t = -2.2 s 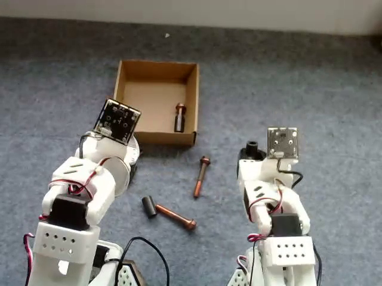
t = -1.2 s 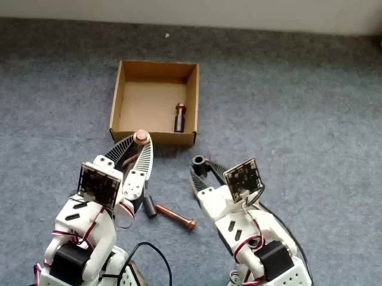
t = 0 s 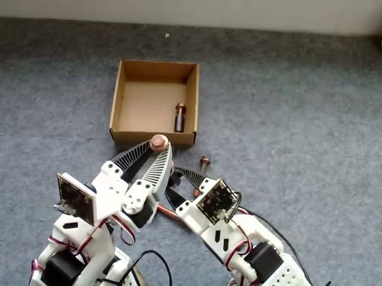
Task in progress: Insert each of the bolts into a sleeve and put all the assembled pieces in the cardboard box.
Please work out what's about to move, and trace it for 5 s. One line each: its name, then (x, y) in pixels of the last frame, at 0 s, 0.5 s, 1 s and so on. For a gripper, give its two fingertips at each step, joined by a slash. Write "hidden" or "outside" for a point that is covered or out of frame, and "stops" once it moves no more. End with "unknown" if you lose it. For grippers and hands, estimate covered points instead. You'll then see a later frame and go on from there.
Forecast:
copper bolt: (165, 153) (169, 155) (173, 157) (174, 158) (179, 162) (187, 169) (188, 169) (190, 176) hidden hidden hidden
black sleeve: (174, 176) (178, 173) (180, 174) (180, 174) (183, 171) (187, 167) (186, 168) (187, 174) (171, 155) hidden hidden
left gripper: (151, 140)/(169, 143) (155, 142)/(173, 145) (160, 144)/(177, 147) (161, 145)/(179, 148) (160, 148)/(180, 154) (159, 153)/(183, 163) (139, 149)/(143, 152) (108, 158)/(113, 159) stops
right gripper: (165, 185)/(177, 167) (169, 182)/(180, 164) (171, 182)/(181, 165) (172, 182)/(181, 164) (174, 179)/(184, 161) (178, 173)/(189, 157) (175, 169)/(189, 158) (178, 175)/(192, 166) (164, 154)/(176, 145) (151, 117)/(163, 110) (156, 123)/(170, 115)

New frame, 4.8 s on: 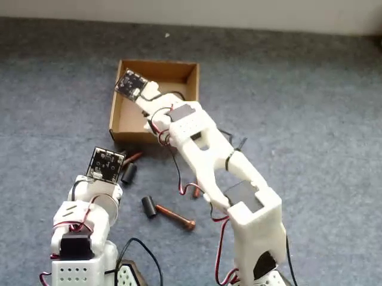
black sleeve: (149, 206) (149, 206) (149, 206) (149, 206) (149, 206) (149, 206) (149, 206) hidden hidden hidden (159, 173)
left gripper: (109, 159)/(115, 160) (109, 159)/(115, 160) (109, 159)/(115, 160) (100, 160)/(106, 161) (90, 161)/(95, 162) (72, 163)/(77, 163) (68, 163)/(73, 163) stops
right gripper: (156, 123)/(168, 116) (155, 124)/(172, 114) (154, 116)/(171, 105) (177, 114)/(194, 106) (190, 120)/(207, 113) (166, 153)/(184, 146) (151, 182)/(168, 172) (143, 199)/(159, 189) (140, 209)/(157, 199) (143, 210)/(155, 203) (151, 184)/(163, 177)

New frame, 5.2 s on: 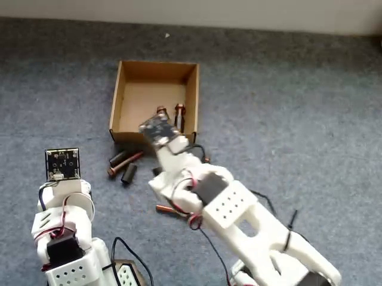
copper bolt: (178, 212) (178, 212) (178, 212) (178, 212) (178, 212) (178, 212) (178, 212) (178, 212) (178, 213) (176, 221) (172, 234)
black sleeve: (159, 173) (211, 153) (245, 152) (259, 152) (262, 151) (265, 152) (267, 152) (269, 152) (271, 152) (274, 153) (275, 153)
left gripper: (67, 163)/(73, 163) (70, 162)/(76, 162) (76, 160)/(82, 160) (97, 159)/(102, 160) (126, 165)/(131, 167) (144, 171)/(150, 178) (161, 178)/(167, 191) (171, 189)/(177, 206) (178, 199)/(183, 216) (182, 202)/(185, 213) (184, 201)/(185, 206)
right gripper: (153, 173)/(167, 166) (203, 156)/(219, 152) (236, 152)/(253, 151) (250, 151)/(266, 152) (253, 151)/(269, 151) (256, 151)/(272, 152) (259, 150)/(275, 152) (260, 150)/(276, 152) (262, 151)/(278, 152) (265, 151)/(281, 153) (266, 151)/(282, 153)

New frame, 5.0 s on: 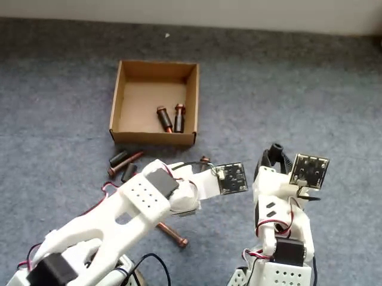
copper bolt: (172, 234) (172, 234) (170, 235) (168, 236) hidden hidden hidden hidden (142, 166) (138, 154) (138, 141)
black sleeve: (275, 153) (275, 153) (275, 153) (275, 153) (275, 153) (275, 153) (275, 153) (275, 153) (259, 152) (222, 150) (186, 152)
left gripper: (184, 201)/(185, 206) (168, 211)/(169, 228) (171, 218)/(169, 236) (173, 225)/(170, 243) (175, 236)/(171, 246) (176, 213)/(176, 223) (178, 190)/(182, 199) (167, 172)/(175, 180) (149, 157)/(161, 164) (132, 141)/(148, 144) (126, 131)/(144, 130)
right gripper: (266, 151)/(282, 153) (266, 151)/(282, 153) (266, 151)/(282, 153) (266, 151)/(282, 153) (266, 151)/(282, 153) (266, 151)/(282, 153) (266, 151)/(282, 153) (266, 151)/(282, 153) (250, 151)/(267, 151) (213, 151)/(229, 147) (177, 155)/(193, 145)

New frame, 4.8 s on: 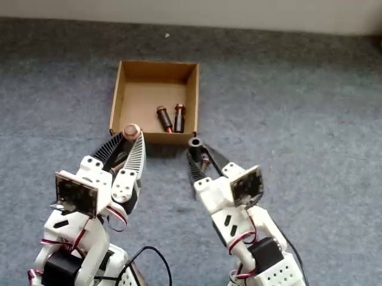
copper bolt: (134, 142) (143, 139) (147, 139) (156, 144) (156, 146) (161, 152) (167, 158) (167, 159) (176, 157) (196, 159) (211, 151)
black sleeve: (196, 149) (171, 156) (168, 160) (165, 164) (166, 164) (167, 162) (167, 161) (167, 161) (175, 157) (195, 158) (210, 151)
left gripper: (124, 131)/(141, 131) (130, 130)/(148, 128) (131, 131)/(151, 129) (141, 134)/(160, 134) (141, 135)/(161, 137) (147, 142)/(165, 144) (155, 145)/(173, 150) (152, 142)/(176, 150) (153, 147)/(178, 159) (113, 147)/(117, 148) (103, 155)/(108, 155)
right gripper: (187, 151)/(203, 144) (162, 160)/(177, 147) (158, 163)/(174, 150) (158, 172)/(169, 154) (158, 171)/(169, 153) (160, 171)/(170, 152) (164, 172)/(174, 151) (164, 172)/(175, 151) (169, 165)/(181, 145) (186, 159)/(202, 148) (201, 148)/(218, 143)

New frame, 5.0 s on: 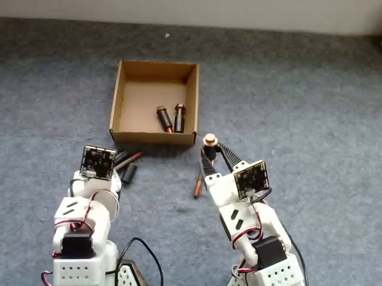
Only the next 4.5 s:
copper bolt: (211, 151) (212, 160) (204, 142) (187, 108) (181, 110) hidden hidden (182, 119) stops
black sleeve: (210, 151) (210, 161) (203, 143) (185, 109) (180, 109) hidden hidden (182, 118) stops
bolt with black sleeve: (180, 118) (180, 118) (180, 118) (180, 118) (177, 118) (172, 118) hidden (172, 118) stops
left gripper: (103, 155)/(108, 155) (110, 155)/(116, 156) (114, 157)/(119, 158) (114, 157)/(119, 158) (114, 157)/(119, 158) (114, 157)/(119, 158) (77, 157)/(82, 157) (58, 159)/(63, 159) stops
right gripper: (201, 148)/(218, 143) (201, 158)/(218, 153) (193, 144)/(210, 137) (176, 112)/(193, 106) (171, 112)/(187, 107) (169, 111)/(189, 107) (157, 129)/(176, 122) (134, 154)/(152, 144) (121, 170)/(140, 168) (120, 175)/(138, 173)

